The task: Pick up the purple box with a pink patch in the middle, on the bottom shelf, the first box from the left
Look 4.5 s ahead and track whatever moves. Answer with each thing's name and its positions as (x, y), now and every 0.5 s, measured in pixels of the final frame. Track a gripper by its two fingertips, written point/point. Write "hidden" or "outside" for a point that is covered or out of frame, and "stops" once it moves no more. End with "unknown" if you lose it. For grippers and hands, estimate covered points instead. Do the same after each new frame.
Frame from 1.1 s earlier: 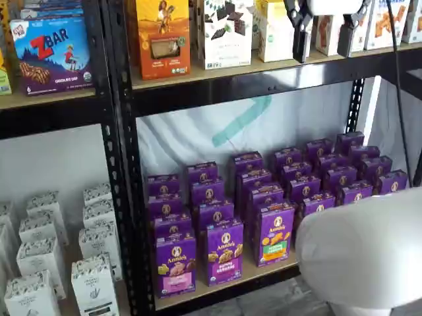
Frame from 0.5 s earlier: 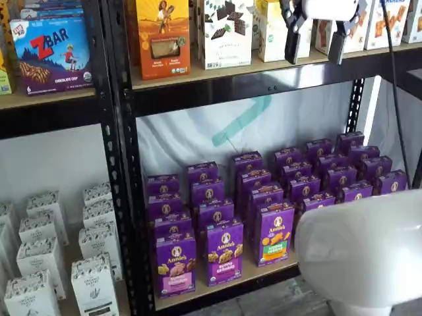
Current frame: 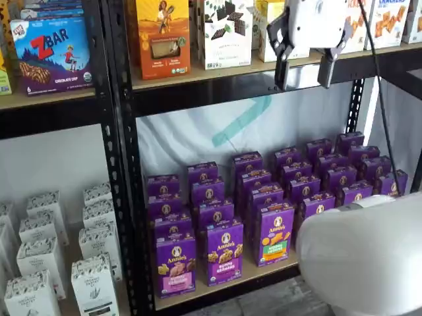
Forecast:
white gripper with black fingers: (282, 89)/(324, 88) (266, 118)/(308, 116) (251, 145)/(292, 143) (241, 175)/(280, 172) (235, 203)/(273, 199) (231, 228)/(267, 222) (226, 246)/(261, 239) (219, 258)/(254, 251) (209, 255)/(243, 248) (201, 251)/(234, 245)

